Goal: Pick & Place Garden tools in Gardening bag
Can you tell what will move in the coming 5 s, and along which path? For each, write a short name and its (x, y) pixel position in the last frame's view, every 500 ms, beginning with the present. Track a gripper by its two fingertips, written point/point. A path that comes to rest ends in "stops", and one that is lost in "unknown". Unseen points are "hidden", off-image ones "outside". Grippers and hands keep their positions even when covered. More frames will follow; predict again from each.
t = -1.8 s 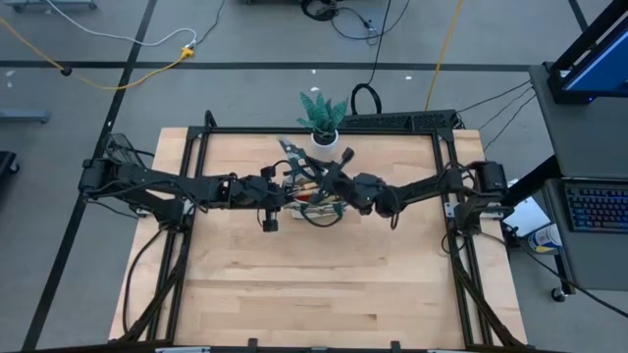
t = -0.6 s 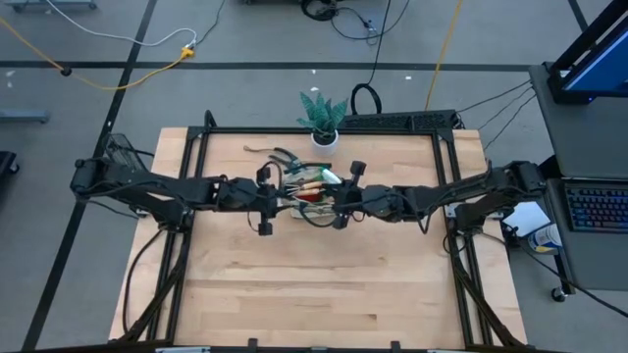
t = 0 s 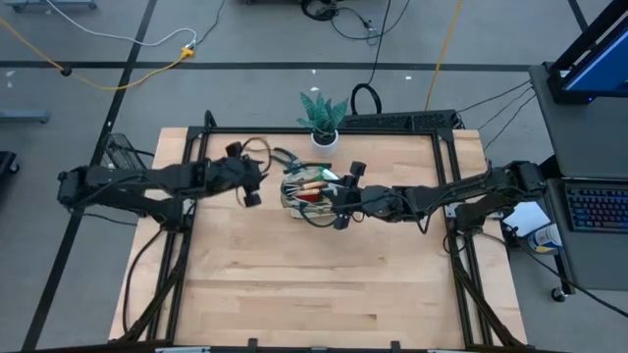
green-handled pruning shears: (286, 160) (286, 160) (286, 160) (286, 160) (289, 158) (282, 155) (272, 143) (298, 147) (337, 159) (332, 176) (324, 184)
robot's left gripper: (265, 163)/(268, 174) (269, 161)/(269, 171) (280, 151)/(281, 160) (278, 157)/(278, 166) (278, 163)/(278, 165) (270, 161)/(270, 163) (257, 149)/(257, 152) (286, 153)/(286, 156) (324, 164)/(324, 167) (321, 181)/(321, 184) (307, 185)/(307, 188)

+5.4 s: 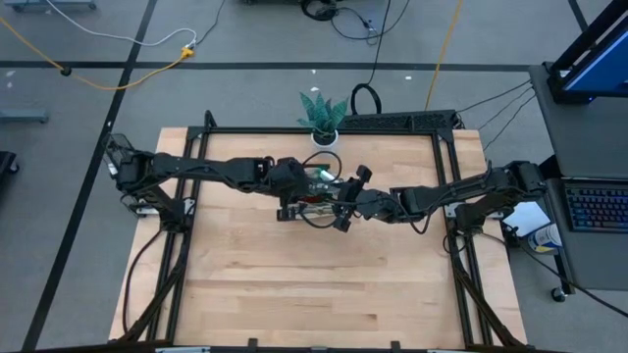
robot's left gripper: (301, 192)/(301, 196) (296, 195)/(296, 200) (295, 194)/(294, 199) (308, 178)/(308, 184) (312, 186)/(312, 191) (308, 184)/(308, 190) (309, 184)/(309, 189) (312, 182)/(313, 188) (333, 194)/(333, 199) (343, 199)/(342, 204) (332, 195)/(331, 200)
robot's right gripper: (327, 195)/(331, 185) (327, 194)/(331, 184) (335, 191)/(339, 182) (330, 188)/(334, 179) (333, 191)/(337, 182) (337, 216)/(336, 206) (341, 210)/(339, 201) (341, 201)/(341, 201) (338, 205)/(338, 205) stops

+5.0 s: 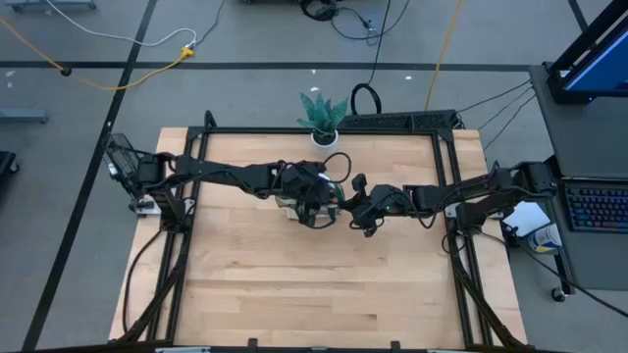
robot's left gripper: (332, 195)/(331, 200) (331, 190)/(331, 196) (302, 176)/(303, 182) (297, 168)/(299, 173) (303, 170)/(303, 175) (304, 169)/(304, 174) (303, 172)/(303, 173) (305, 175)/(305, 175) stops

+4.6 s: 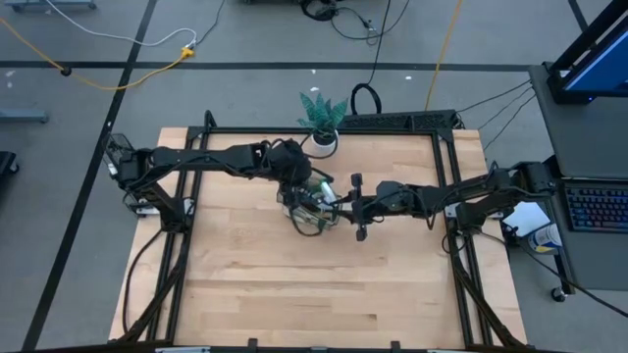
robot's left gripper: (307, 177)/(307, 178) (302, 172)/(302, 178) (287, 166)/(287, 167) (258, 162)/(258, 162) (248, 169)/(248, 169) (242, 172)/(243, 173) (239, 172)/(239, 173) (236, 171)/(237, 172) (232, 175)/(232, 175) stops
robot's right gripper: (330, 210)/(329, 205) (329, 209)/(329, 199) (342, 195)/(342, 189) (358, 191)/(358, 191) (369, 191)/(369, 191) (373, 195)/(373, 195) (383, 194)/(383, 194) (394, 196)/(394, 196) (395, 198)/(395, 198) (399, 198)/(399, 198) (401, 198)/(401, 198)

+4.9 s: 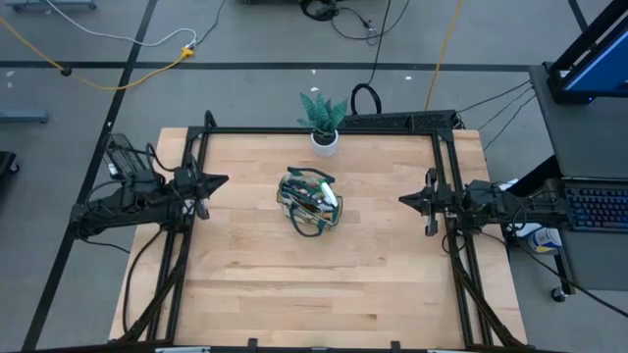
robot's left gripper: (229, 177)/(230, 179) (232, 180)/(233, 182) (241, 187)/(241, 189) (242, 190)/(242, 192) (242, 193)/(242, 195) (242, 194)/(242, 196) stops

